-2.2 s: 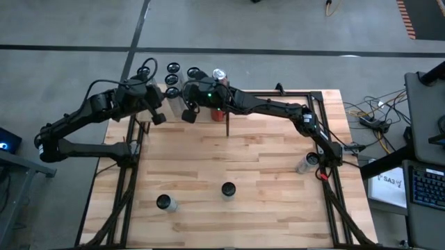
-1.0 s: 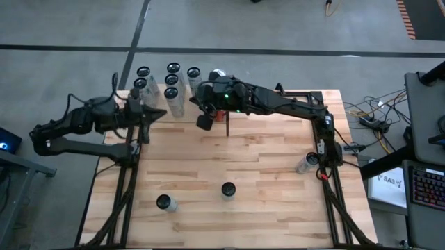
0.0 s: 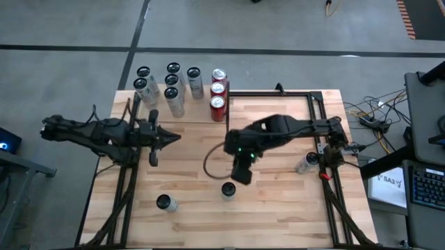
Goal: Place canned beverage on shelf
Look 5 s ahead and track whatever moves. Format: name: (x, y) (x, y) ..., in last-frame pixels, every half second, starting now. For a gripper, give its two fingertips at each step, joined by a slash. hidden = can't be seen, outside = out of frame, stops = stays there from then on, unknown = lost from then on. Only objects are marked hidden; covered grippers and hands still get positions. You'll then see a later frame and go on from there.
robot's left gripper: (181, 136)/(181, 136) (178, 134)/(178, 134) (178, 132)/(178, 132) (173, 121)/(173, 121) (173, 120)/(173, 120) (173, 120)/(173, 120) (173, 120)/(173, 120) (173, 120)/(173, 120) (172, 115)/(172, 115) stops
robot's right gripper: (234, 165)/(234, 165) (253, 174)/(253, 174) (276, 156)/(276, 156) (300, 153)/(300, 153) (303, 156)/(304, 155) (300, 160)/(311, 157) (304, 165)/(318, 160) (301, 161)/(315, 157) (301, 160)/(313, 152) (310, 165)/(321, 157) (311, 166)/(320, 159)

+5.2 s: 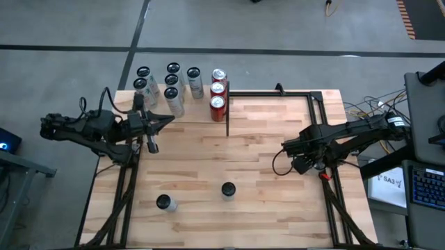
slim silver can with black lid: (311, 164) (311, 162) (311, 161) (312, 161) hidden hidden hidden (203, 148) (198, 150) (193, 151) (189, 146)
robot's left gripper: (174, 116)/(174, 116) (173, 116)/(173, 116) (173, 115)/(173, 115) (173, 115)/(173, 115) (176, 117)/(176, 117) (186, 123)/(186, 123) (200, 134)/(201, 141) (201, 139)/(200, 157) (197, 141)/(197, 158) (196, 144)/(195, 161) (202, 142)/(203, 156)
robot's right gripper: (311, 166)/(319, 159) (309, 164)/(320, 155) (308, 163)/(319, 155) (312, 164)/(320, 156) (298, 154)/(306, 147) (254, 142)/(259, 132) (225, 147)/(229, 136) (211, 151)/(212, 139) (207, 154)/(207, 141) (204, 153)/(203, 140) (202, 152)/(203, 139)

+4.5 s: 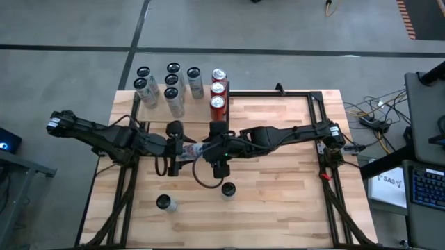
slim silver can with black lid: (193, 151) (189, 146) (185, 140) (178, 133) (161, 120) (149, 114) (147, 114) (149, 123) (153, 130) (167, 134) (181, 140)
robot's left gripper: (196, 144)/(195, 161) (202, 142)/(203, 156) (197, 136)/(200, 148) (180, 125)/(186, 137) (164, 115)/(170, 125) (151, 109)/(159, 116) (151, 110)/(158, 117) (155, 118)/(157, 128) (161, 122)/(163, 134) (174, 125)/(177, 138) (189, 131)/(193, 144)
robot's right gripper: (204, 153)/(203, 140) (202, 152)/(203, 139) (204, 151)/(206, 131) (208, 146)/(212, 127) (207, 146)/(212, 127) (208, 139)/(214, 122) (206, 137)/(213, 120) (197, 145)/(201, 125) (188, 150)/(191, 130) (182, 152)/(185, 132) (182, 155)/(184, 135)

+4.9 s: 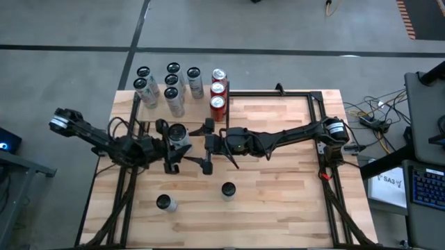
slim silver can with black lid: (180, 140) (186, 140) (187, 136) (189, 132) (195, 125) (195, 126) (191, 123) (187, 121) (178, 118) (163, 114) (154, 112)
robot's left gripper: (187, 130)/(190, 143) (193, 132)/(197, 147) (192, 131)/(196, 146) (185, 127)/(191, 146) (178, 126)/(185, 145) (185, 121)/(194, 138) (191, 119)/(200, 134) (191, 120)/(199, 131) (171, 111)/(182, 117) (157, 109)/(168, 114) (149, 107)/(160, 112)
robot's right gripper: (182, 155)/(184, 135) (183, 154)/(185, 138) (184, 152)/(185, 139) (188, 144)/(191, 131) (195, 134)/(201, 123) (195, 135)/(200, 124) (195, 136)/(200, 124) (195, 137)/(200, 124) (194, 137)/(202, 120) stops

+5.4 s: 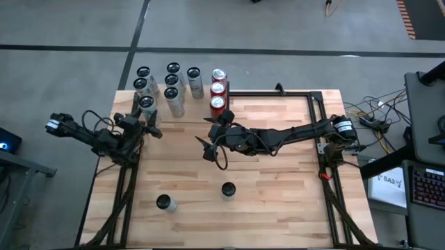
robot's left gripper: (145, 106)/(156, 110) (142, 103)/(153, 106) (142, 104)/(153, 106) (140, 102)/(152, 104) (139, 101)/(152, 103) (135, 99)/(151, 101) (130, 94)/(147, 96) (133, 88)/(152, 93) (141, 91)/(152, 96) (158, 108)/(158, 108) (191, 164)/(191, 164)
robot's right gripper: (196, 136)/(203, 119) (196, 135)/(203, 119) (196, 133)/(203, 117) (196, 133)/(204, 117) (196, 133)/(204, 117) (196, 133)/(204, 117) (196, 133)/(204, 117) (196, 133)/(204, 117) (206, 131)/(213, 115) (208, 134)/(214, 118) (214, 131)/(220, 114)

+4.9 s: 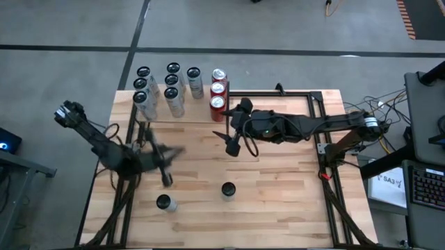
robot's left gripper: (184, 146)/(184, 146) (163, 126)/(163, 126) (154, 104)/(154, 104) (152, 99)/(152, 99) (152, 101)/(152, 101) (150, 101)/(150, 101) (149, 100)/(149, 100) (155, 108)/(155, 108) (155, 103)/(155, 103) stops
robot's right gripper: (213, 131)/(218, 114) (215, 133)/(220, 116) (214, 137)/(219, 119) (214, 138)/(218, 121) (215, 139)/(219, 121) (215, 139)/(219, 121) (215, 139)/(219, 121) (215, 139)/(220, 122) stops

